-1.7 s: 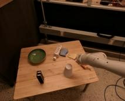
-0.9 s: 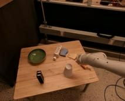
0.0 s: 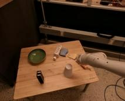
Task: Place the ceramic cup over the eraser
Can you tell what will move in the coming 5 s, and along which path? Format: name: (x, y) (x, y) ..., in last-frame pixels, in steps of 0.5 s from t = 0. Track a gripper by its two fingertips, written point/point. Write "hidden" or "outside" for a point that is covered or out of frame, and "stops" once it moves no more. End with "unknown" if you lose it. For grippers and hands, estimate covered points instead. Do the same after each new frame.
white ceramic cup: (68, 71) (68, 71) (68, 71) (68, 71) (68, 71) (68, 71) (68, 71) (68, 71) (67, 70) (65, 70) (64, 70)
robot's right gripper: (68, 56)/(79, 62) (66, 53)/(77, 58) (65, 52)/(77, 57) (66, 55)/(80, 59) (63, 59)/(77, 62) (59, 64)/(72, 66) (59, 64)/(72, 67) (59, 65)/(71, 67) (57, 66)/(70, 69) (57, 67)/(69, 69) (58, 65)/(70, 67)

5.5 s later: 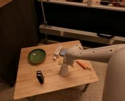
white ceramic cup: (64, 70) (64, 70) (64, 70) (64, 70) (64, 70) (64, 70) (64, 70) (64, 66) (65, 62) (63, 57) (57, 55)
robot's right gripper: (59, 63)/(71, 65) (59, 63)/(72, 64) (56, 64)/(69, 64) (56, 65)/(69, 65) (57, 66)/(70, 65) (56, 66)/(69, 66) (60, 67)/(66, 67) (63, 66)/(64, 66) (66, 59)/(67, 59) (65, 53)/(66, 53) (60, 49)/(61, 49)

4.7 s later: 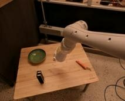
white ceramic cup: (61, 55) (55, 54) (50, 58) (44, 61) (39, 65) (37, 68) (37, 70) (36, 71) (36, 72) (37, 74) (39, 75)
robot's right gripper: (63, 51)/(64, 51) (57, 50)/(58, 50) (48, 54)/(49, 54) (43, 58)/(44, 58) (39, 60)/(40, 60) (38, 63)/(39, 62) (37, 66)/(38, 65) (36, 66)/(36, 65) (35, 67)/(36, 66) (34, 72)/(38, 67) (31, 75)/(41, 65)

